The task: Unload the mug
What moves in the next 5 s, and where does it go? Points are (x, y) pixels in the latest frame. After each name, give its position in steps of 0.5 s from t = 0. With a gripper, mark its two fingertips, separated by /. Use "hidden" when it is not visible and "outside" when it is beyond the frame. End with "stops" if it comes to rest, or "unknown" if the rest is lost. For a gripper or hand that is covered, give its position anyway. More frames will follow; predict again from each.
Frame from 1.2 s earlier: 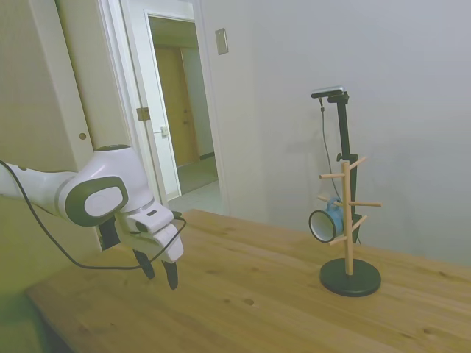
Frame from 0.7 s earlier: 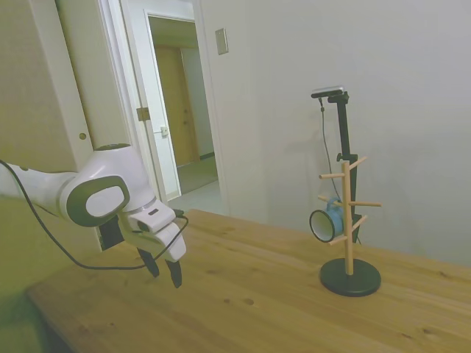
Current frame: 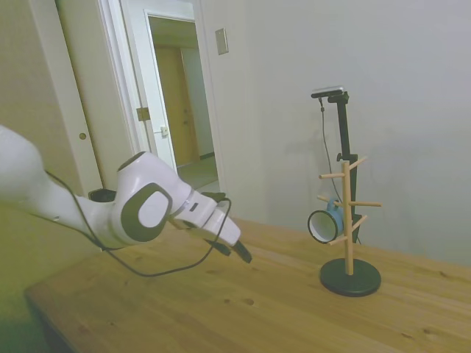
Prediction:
gripper: (245, 261)/(225, 254) (283, 238)/(263, 235) (293, 238)/(274, 233) (292, 239)/(272, 234) (317, 237)/(295, 232) (319, 224)/(298, 221) (329, 222)/(307, 220) (332, 223)/(310, 220) (327, 223)/(314, 221) (323, 223)/(318, 222) (320, 222)/(320, 222)

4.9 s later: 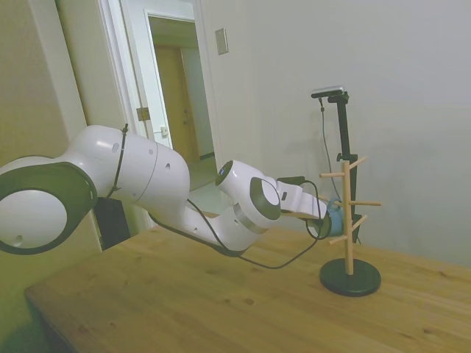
blue mug: (326, 220) (322, 215) (311, 211) (277, 222) (242, 233) (209, 243) (179, 243) (197, 254) (209, 264) (222, 274) (230, 280)
gripper: (320, 223)/(320, 223) (316, 217)/(316, 217) (302, 213)/(302, 213) (275, 211)/(275, 211) (236, 224)/(236, 224) (200, 244)/(200, 244) (173, 244)/(173, 244) (189, 255)/(189, 255) (212, 276)/(212, 276) (218, 279)/(218, 279) (220, 279)/(216, 278)

